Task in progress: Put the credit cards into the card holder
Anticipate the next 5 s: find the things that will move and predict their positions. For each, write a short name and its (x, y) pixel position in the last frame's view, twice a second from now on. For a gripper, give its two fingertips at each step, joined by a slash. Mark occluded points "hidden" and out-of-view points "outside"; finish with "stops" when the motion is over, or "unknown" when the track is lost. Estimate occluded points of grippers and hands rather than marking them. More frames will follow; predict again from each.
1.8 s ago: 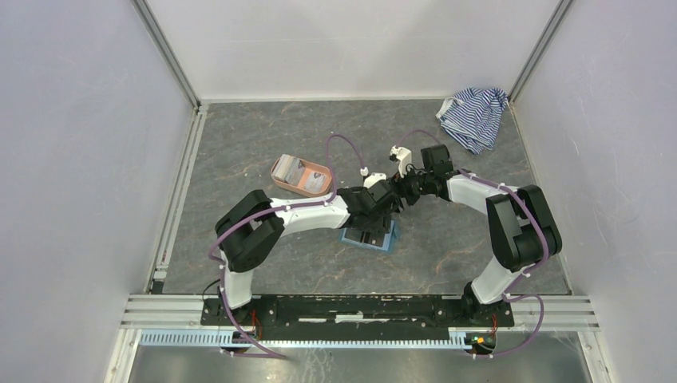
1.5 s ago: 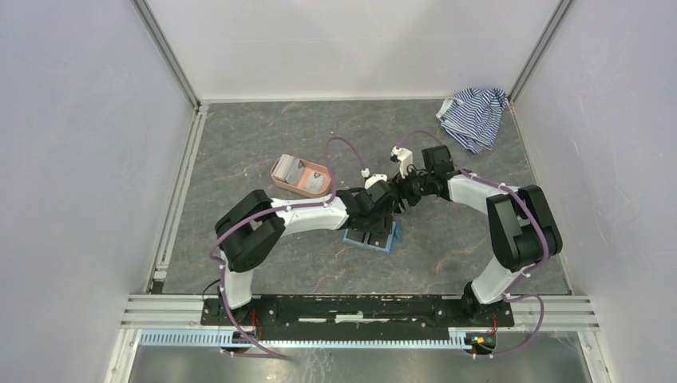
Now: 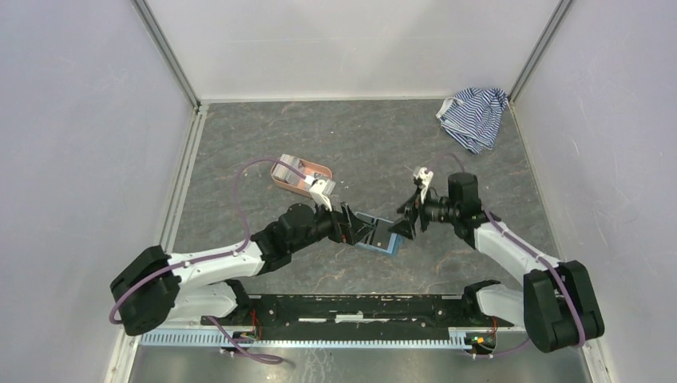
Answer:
robot's left gripper: (356, 220)/(374, 225) (368, 230)/(385, 233) (369, 232)/(385, 235) (357, 228)/(374, 231) (348, 231)/(366, 233) (347, 233)/(365, 235) (351, 232)/(368, 234) (359, 228)/(372, 227) (368, 230)/(381, 227) (379, 226)/(391, 223) (377, 226)/(389, 223)
robot's right gripper: (387, 228)/(397, 211) (393, 232)/(397, 227) (401, 229)/(408, 221) (403, 234)/(412, 224) (402, 239)/(410, 229) (406, 236)/(410, 232) (408, 205)/(412, 200) (393, 200)/(399, 189) (391, 221)/(396, 215) stops

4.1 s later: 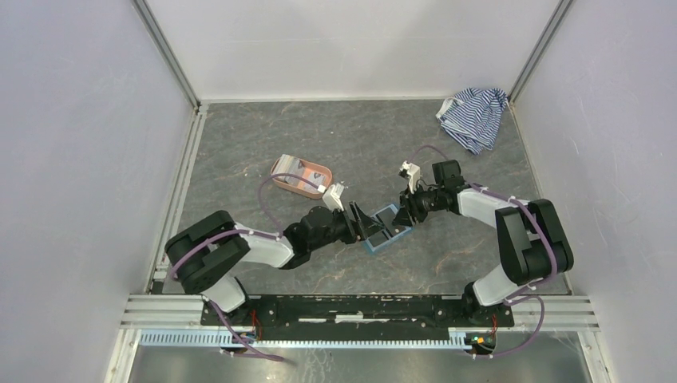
robot's right gripper: (392, 222)/(397, 217) (395, 221)/(400, 216) (395, 222)/(400, 216) (396, 221)/(400, 217) (393, 223)/(397, 219) (391, 223)/(394, 219) (388, 220)/(390, 217) (386, 223)/(387, 221) (382, 228)/(383, 225) stops

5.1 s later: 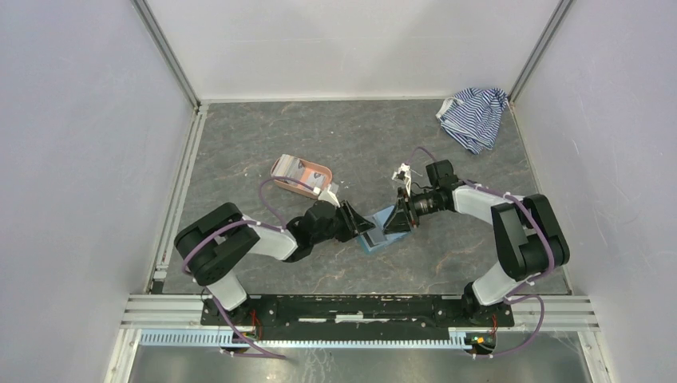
robot's left gripper: (368, 228)/(374, 225) (332, 196)/(353, 195) (308, 180)/(332, 178) (317, 205)/(336, 199) (312, 204)/(329, 199) (307, 203)/(325, 197) (294, 160)/(317, 159) (277, 160)/(300, 167) (276, 161)/(297, 172) stops
robot's right gripper: (383, 231)/(384, 226) (389, 221)/(391, 213) (391, 221)/(393, 213) (381, 234)/(383, 219) (370, 241)/(372, 220) (368, 247)/(369, 225) (381, 234)/(383, 214) stops

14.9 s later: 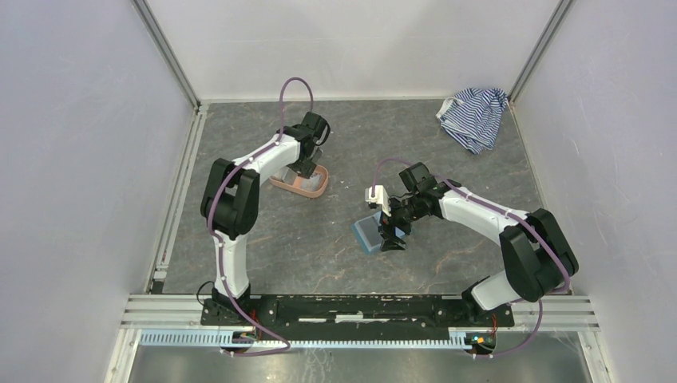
robot's left gripper: (274, 161)/(297, 173) (268, 158)/(291, 168) (269, 163)/(293, 172) (269, 166)/(292, 175) (269, 165)/(291, 174) (269, 163)/(289, 171) (274, 163)/(288, 169) (279, 164)/(286, 167) (283, 166)/(284, 167) stops

